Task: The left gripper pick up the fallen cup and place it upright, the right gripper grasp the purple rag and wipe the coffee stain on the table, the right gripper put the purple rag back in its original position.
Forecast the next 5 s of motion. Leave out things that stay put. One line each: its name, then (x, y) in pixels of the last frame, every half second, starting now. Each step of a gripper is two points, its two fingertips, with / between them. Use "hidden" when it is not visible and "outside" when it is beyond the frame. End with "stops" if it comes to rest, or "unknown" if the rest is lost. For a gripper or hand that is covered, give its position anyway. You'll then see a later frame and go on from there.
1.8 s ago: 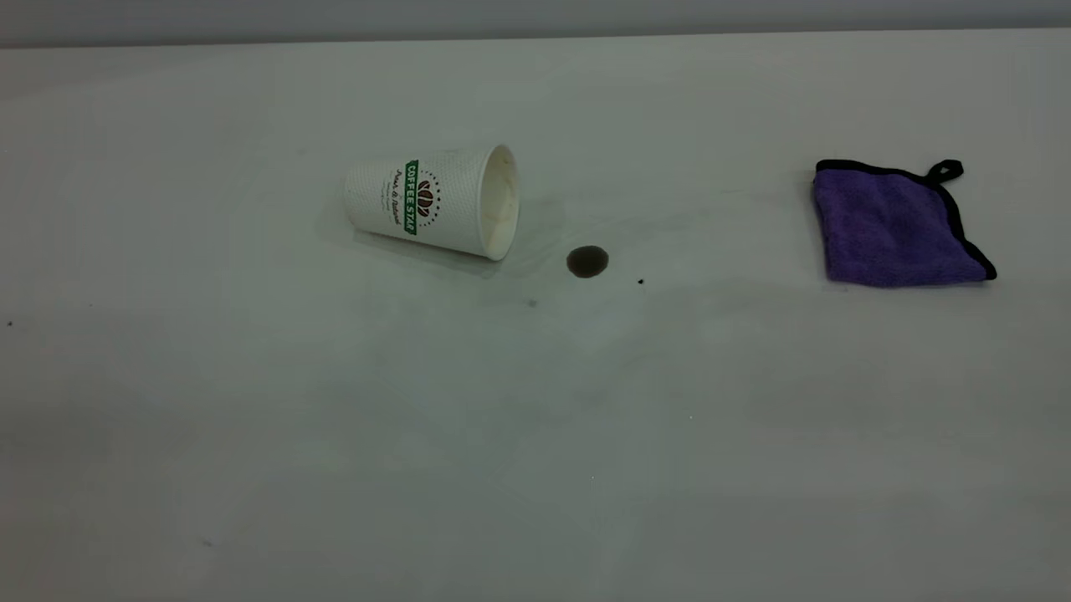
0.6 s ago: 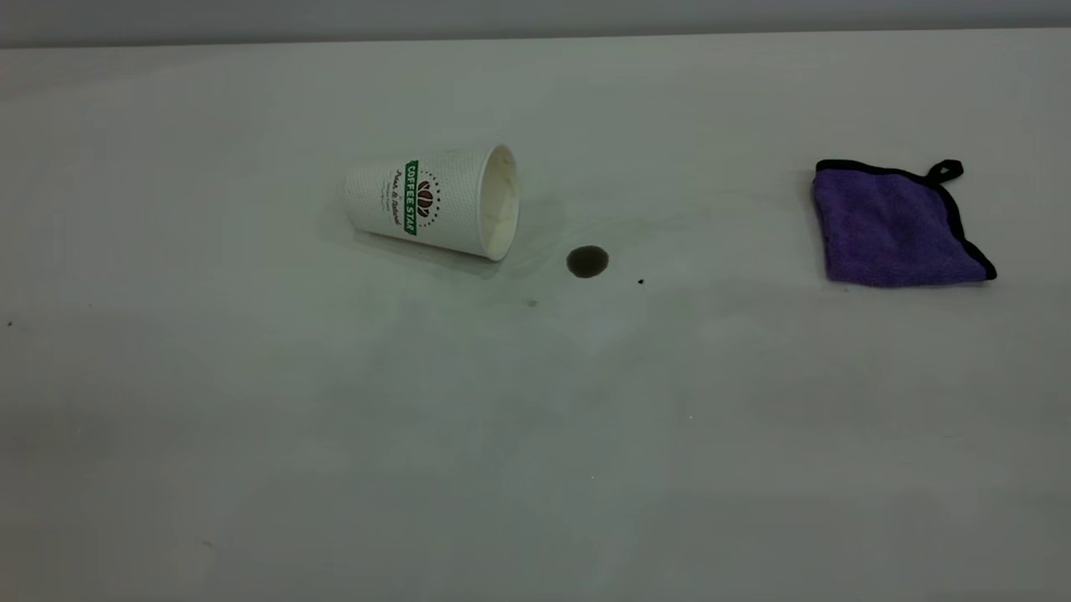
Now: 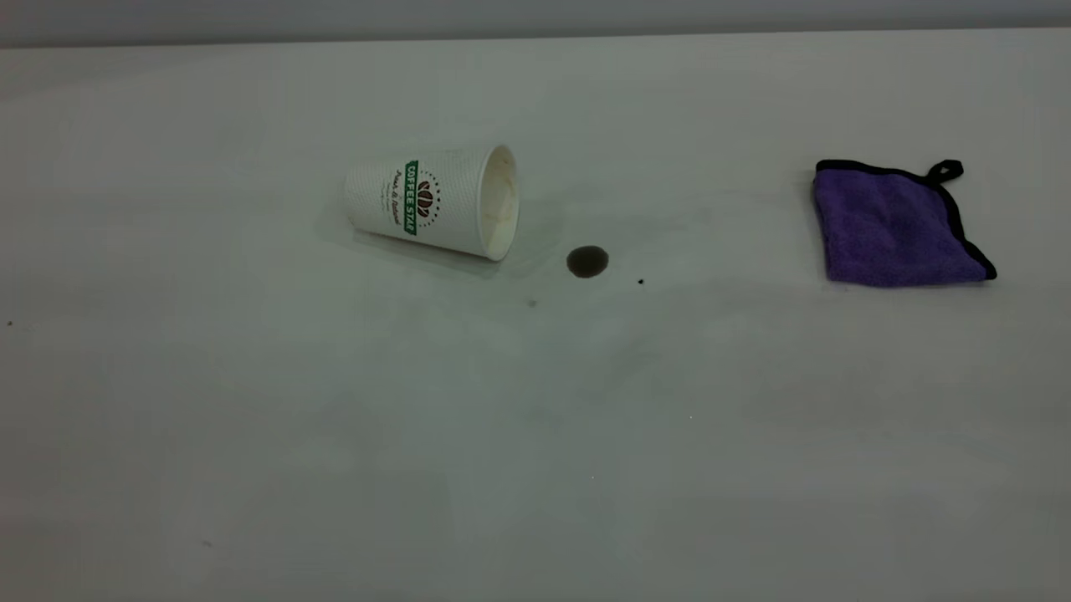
white paper coffee cup: (435, 201) (435, 201) (435, 201) (435, 201) (435, 201) (420, 166) (404, 131) (385, 97) (357, 77) (361, 137) (368, 146)
robot's left gripper: outside outside outside (398, 34)/(486, 97) (466, 117)/(524, 174) (452, 125)/(505, 178) (430, 121)/(450, 143) outside outside (323, 73)/(325, 74) (327, 78)/(355, 81)

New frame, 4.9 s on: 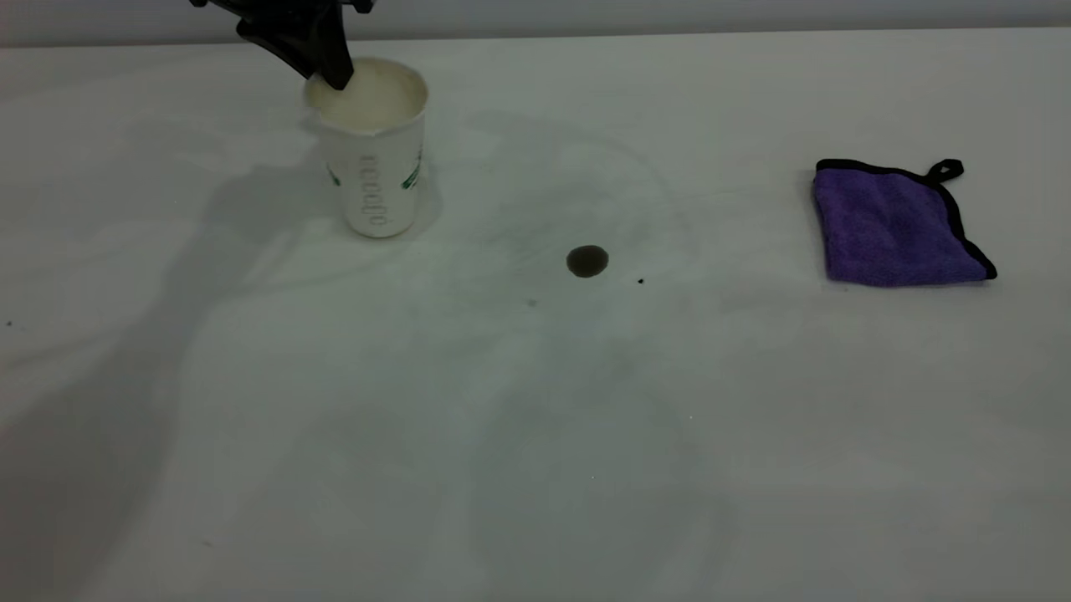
robot's left gripper: (332, 78)/(350, 80) (297, 30)/(364, 40) outside outside outside outside outside outside stops

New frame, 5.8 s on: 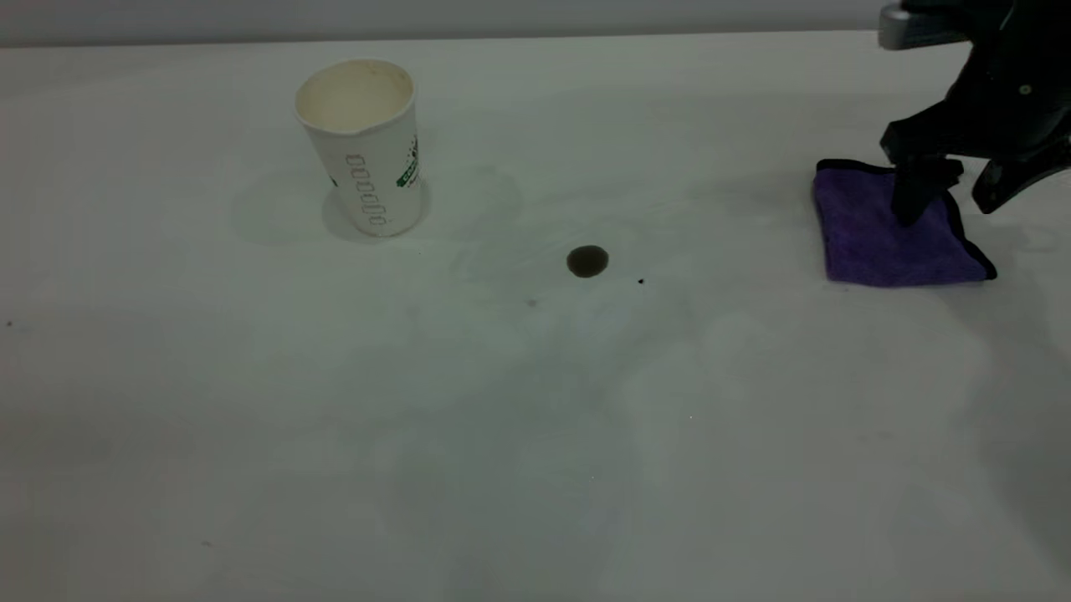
purple rag with black trim: (897, 226) (897, 226) (767, 227) (642, 257) (562, 278) (731, 224) (892, 212) (930, 214) stops
robot's right gripper: (907, 202)/(991, 189) (874, 228)/(934, 214) (817, 223)/(822, 222) (583, 200)/(588, 198) (562, 268)/(567, 266) (748, 222)/(753, 220) (931, 208)/(949, 207) outside outside outside outside

